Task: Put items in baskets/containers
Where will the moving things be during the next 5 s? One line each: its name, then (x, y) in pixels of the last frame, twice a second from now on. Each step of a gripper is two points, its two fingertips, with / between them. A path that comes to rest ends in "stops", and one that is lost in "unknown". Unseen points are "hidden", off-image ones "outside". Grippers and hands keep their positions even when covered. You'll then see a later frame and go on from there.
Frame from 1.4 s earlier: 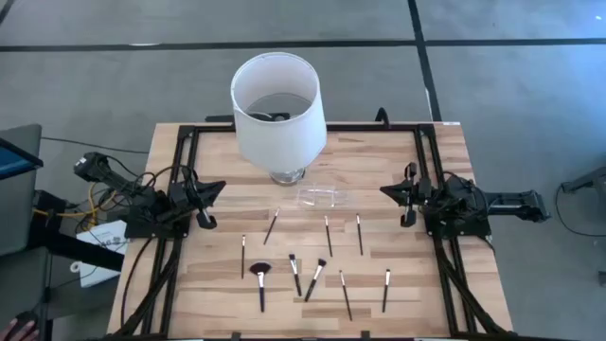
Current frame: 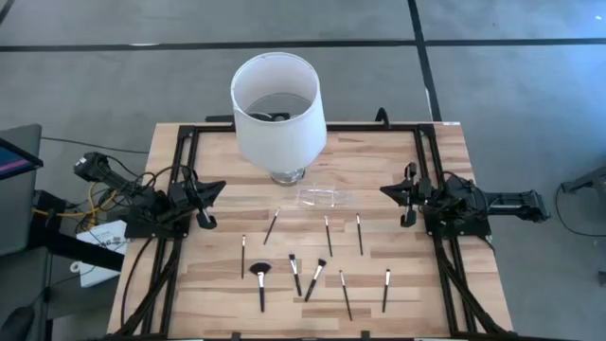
robot's left gripper: (225, 183)/(226, 183) (225, 183)/(226, 183) (225, 183)/(226, 183) (225, 183)/(226, 183) (225, 183)/(226, 183) (226, 184)/(226, 184) (225, 189)/(225, 189) (233, 188)/(234, 191) (247, 173)/(250, 179) stops
robot's right gripper: (380, 189)/(380, 189) (380, 189)/(380, 189) (380, 189)/(380, 189) (380, 189)/(380, 189) (380, 189)/(380, 189) (380, 189)/(380, 189) (380, 189)/(380, 189) (385, 178)/(385, 178) (381, 180)/(381, 178) (356, 200)/(356, 195) (358, 218)/(362, 215)

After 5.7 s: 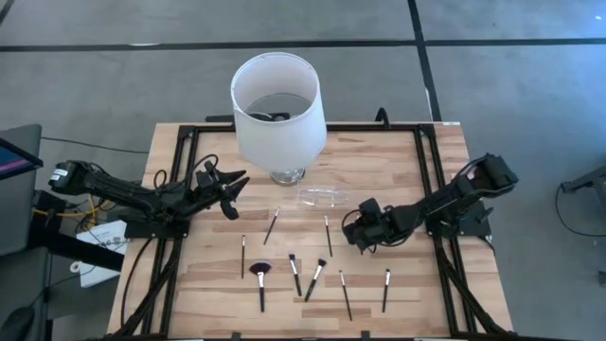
thin black makeup brush: (360, 234) hidden hidden hidden (366, 187) (353, 187) (345, 189) (335, 189) (332, 188) (336, 188) (337, 189)
robot's right gripper: (356, 222)/(360, 220) (353, 219)/(358, 217) (355, 221)/(357, 220) (351, 210)/(352, 210) (360, 175)/(360, 175) (343, 175)/(343, 175) (344, 182)/(344, 182) (320, 184)/(320, 184) (318, 182)/(318, 182) (322, 173)/(324, 170) (325, 177)/(329, 167)

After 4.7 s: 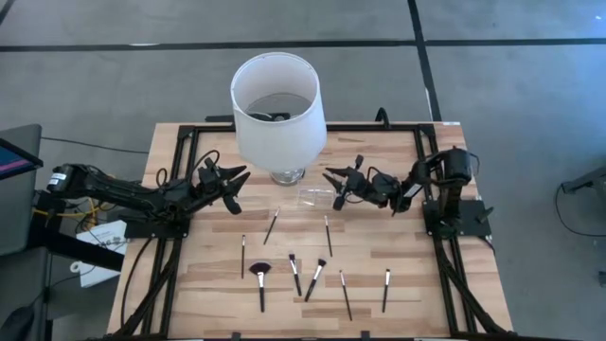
thin black makeup brush: (272, 226) (272, 226) (272, 226) (272, 226) hidden hidden hidden (266, 202) (267, 205) stops
robot's left gripper: (247, 167)/(250, 173) (256, 180)/(258, 185) (276, 195)/(278, 200) (276, 204)/(279, 207) (276, 212)/(279, 215) (273, 213)/(277, 216) (275, 212)/(275, 213) (279, 199)/(280, 200) (279, 204)/(279, 204) stops
robot's right gripper: (322, 175)/(324, 170) (330, 186)/(335, 171) (338, 188)/(342, 174) (343, 171)/(350, 157) (344, 165)/(351, 152) (343, 166)/(350, 153) (343, 166)/(349, 153) (333, 186)/(335, 173) (299, 204)/(299, 192) (280, 214)/(279, 202) (280, 208)/(280, 204)

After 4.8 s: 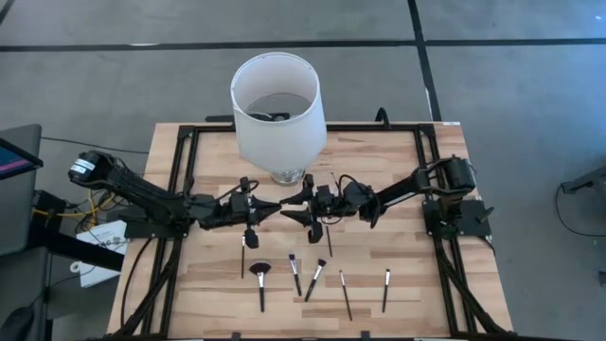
thin black makeup brush: (269, 209) (269, 209) (273, 206) (294, 196) (315, 185) (323, 185) (318, 187) stops
robot's left gripper: (281, 206)/(281, 206) (281, 204)/(281, 206) (280, 202)/(281, 205) (276, 188)/(279, 195) (275, 181)/(278, 187) (276, 181)/(279, 187) (277, 183)/(279, 190) (275, 205)/(277, 210) (263, 222)/(266, 227) (261, 209)/(264, 214) (261, 199)/(264, 203)
robot's right gripper: (280, 212)/(280, 204) (280, 204)/(280, 204) (281, 201)/(281, 201) (312, 182)/(312, 182) (326, 180)/(327, 180) (326, 178)/(326, 178) (320, 188)/(321, 187) (311, 189)/(316, 182) (299, 188)/(303, 177) (316, 221)/(321, 213) (325, 225)/(331, 220)

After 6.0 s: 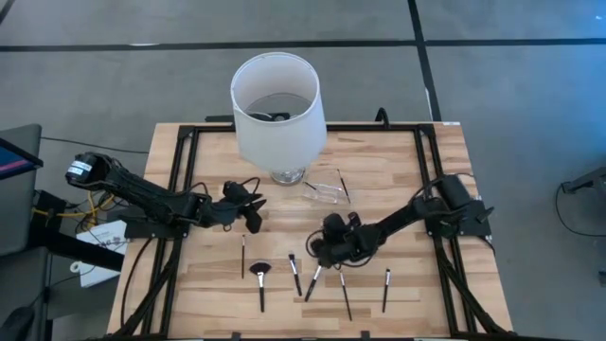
thin black makeup brush: hidden (346, 191) (340, 191) (330, 189) stops
robot's right gripper: (323, 230)/(323, 229) (337, 180)/(337, 180) (336, 172)/(336, 172) (326, 174)/(326, 174) (326, 194)/(326, 194) (339, 223)/(339, 223) (365, 251)/(365, 251) (386, 280)/(386, 280) (389, 282)/(395, 281) (385, 276)/(388, 275) (366, 252)/(367, 252)

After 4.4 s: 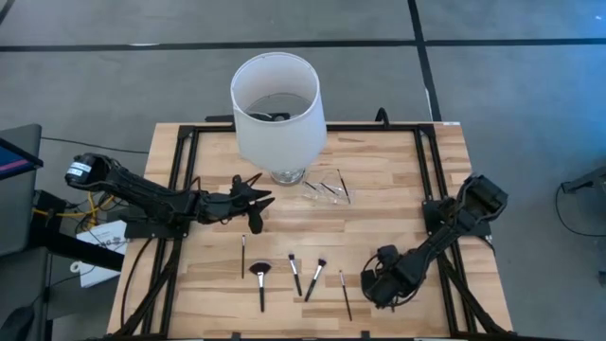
small makeup brush with silver ferrule: hidden hidden hidden hidden (368, 240) (369, 240) (369, 239) (361, 234) (350, 228) (340, 223) (333, 222)
robot's left gripper: (272, 193)/(275, 198) (272, 193)/(275, 198) (272, 193)/(275, 198) (272, 189)/(275, 194) (272, 189)/(275, 194) (272, 188)/(275, 193) (272, 188)/(275, 193) (273, 188)/(275, 193) (287, 207)/(286, 214) (318, 217)/(319, 222) (322, 214)/(322, 220)
robot's right gripper: (385, 277)/(390, 276) (371, 261)/(373, 260) (346, 234)/(346, 234) (343, 235)/(347, 232) (360, 226)/(366, 222) (365, 237)/(372, 233) (363, 239)/(368, 235) (363, 236)/(364, 236) (357, 221)/(357, 220) (334, 220)/(334, 220) (330, 219)/(331, 218)

